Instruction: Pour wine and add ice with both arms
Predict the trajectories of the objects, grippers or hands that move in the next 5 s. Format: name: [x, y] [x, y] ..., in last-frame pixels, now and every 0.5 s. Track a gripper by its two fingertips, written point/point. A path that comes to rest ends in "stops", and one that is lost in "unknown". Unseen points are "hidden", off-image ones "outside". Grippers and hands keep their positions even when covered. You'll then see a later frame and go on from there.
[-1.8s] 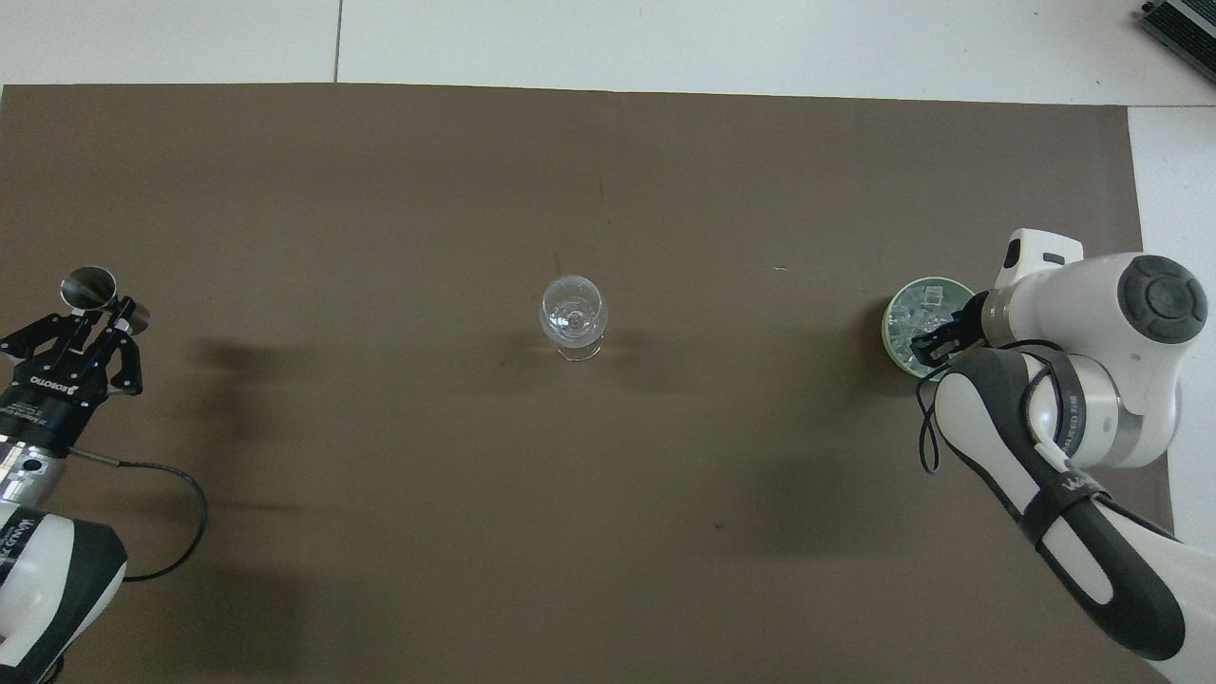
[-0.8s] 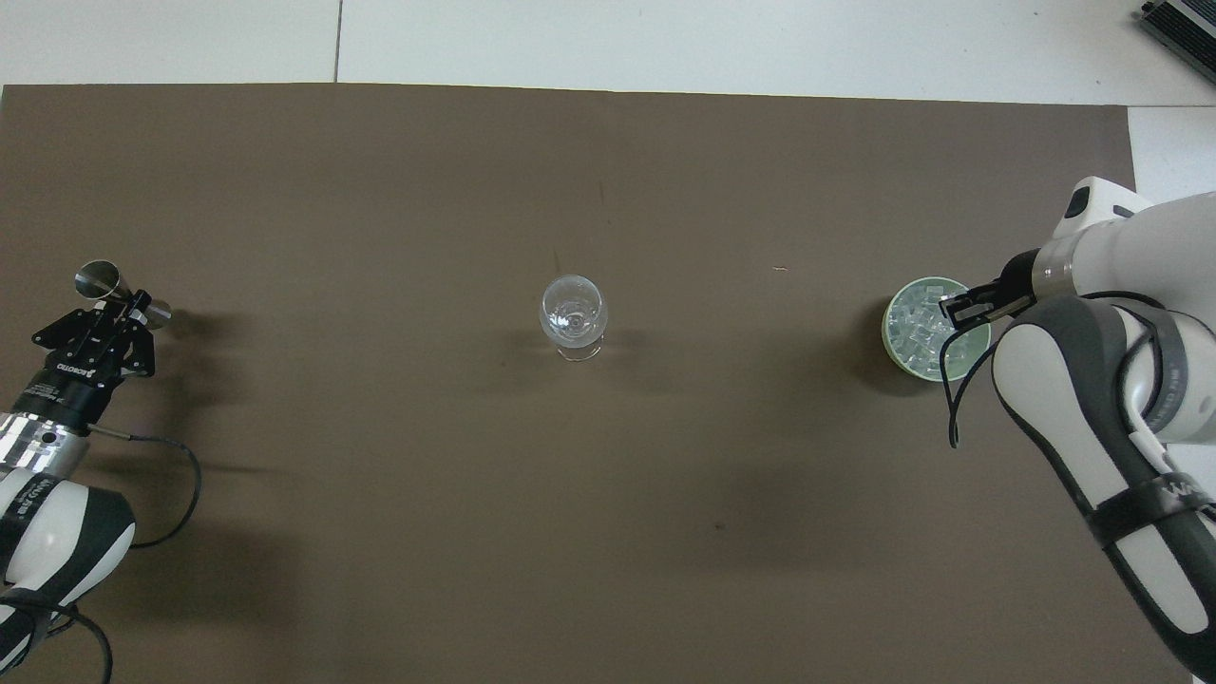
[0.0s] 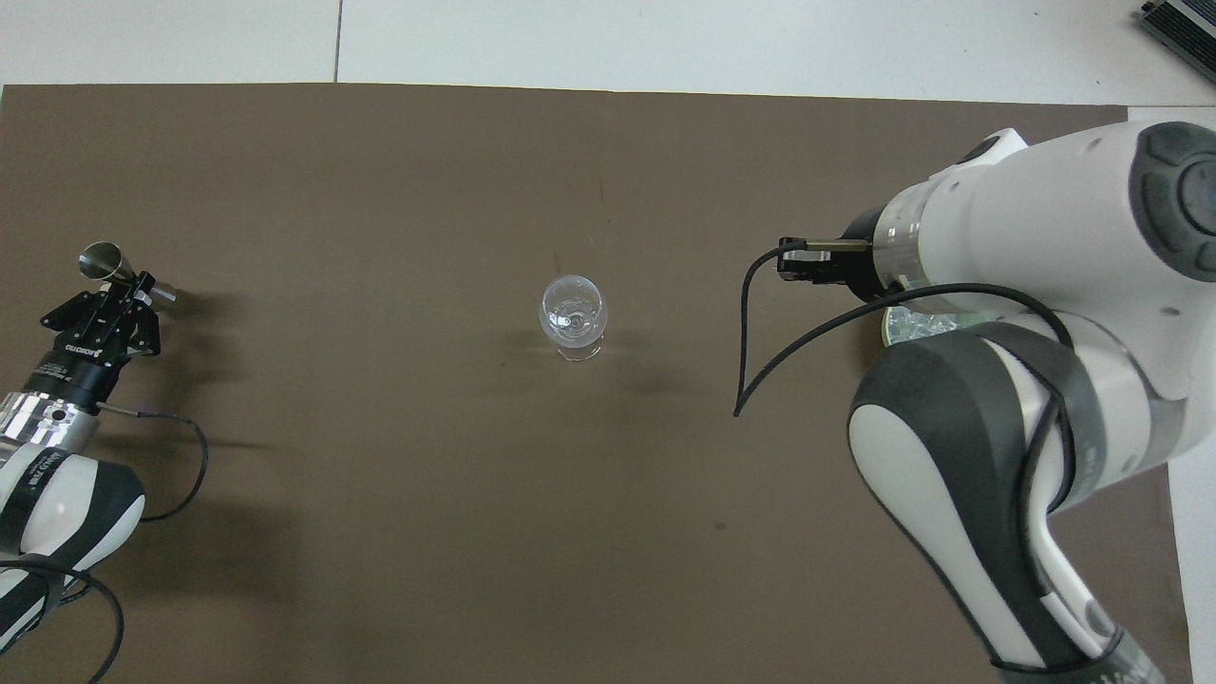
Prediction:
robot's left gripper: [131, 270]/[146, 274] [135, 262]/[150, 265] [139, 260]/[154, 263] [143, 260]/[158, 263] [147, 257]/[161, 260] [150, 259]/[165, 262] [150, 256]/[165, 259] [153, 257]/[168, 260] [154, 258]/[169, 261] [148, 257]/[172, 262] [137, 257]/[180, 266]
robot's right gripper: [820, 270]/[797, 268] [684, 277]/[660, 272] [601, 275]/[578, 272] [590, 289]/[568, 287] [582, 291]/[556, 290] [609, 291]/[535, 287] [693, 255]/[609, 242] [869, 241]/[780, 223] [1001, 259]/[902, 241] [1124, 291]/[1018, 277] [1180, 304]/[1071, 290]

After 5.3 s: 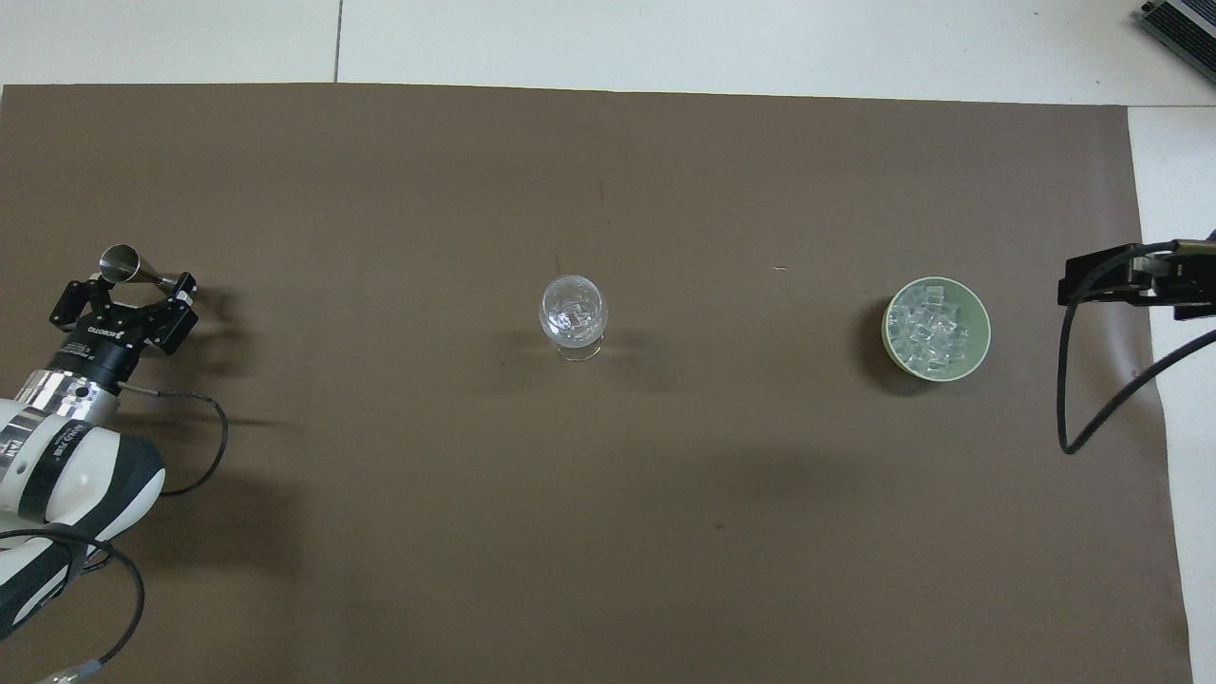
robot's left gripper: [122, 260]/[187, 273] [102, 254]/[171, 267] [93, 243]/[168, 257] [51, 198]/[141, 219] [24, 141]/[123, 201] [23, 112]/[83, 199] [2, 173]/outside [32, 246]/outside [13, 280]/outside [5, 282]/outside [48, 294]/outside
robot's right gripper: [1178, 305]/[1069, 291] [1196, 304]/[1084, 293] [1187, 328]/[1078, 316] [1194, 335]/[1085, 322] [1188, 342]/[1079, 330] stops

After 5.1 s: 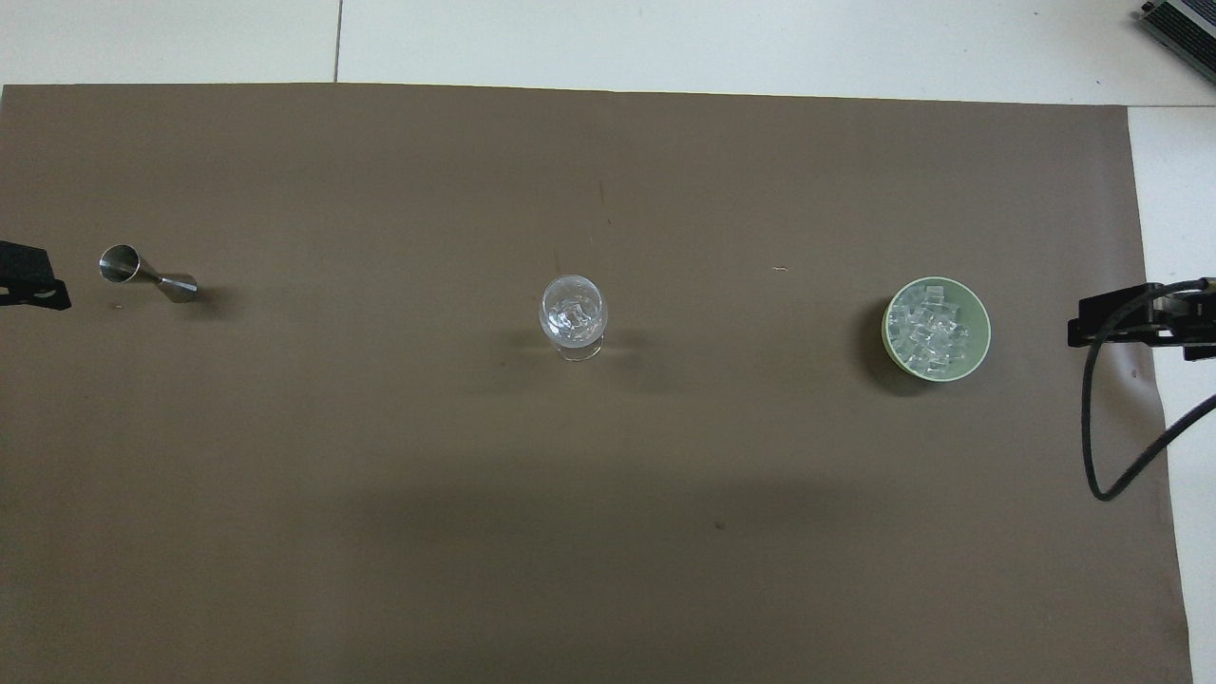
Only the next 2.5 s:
robot's left gripper: [56, 295]/outside [47, 295]/outside [48, 308]/outside [49, 316]/outside [65, 322]/outside [75, 328]/outside

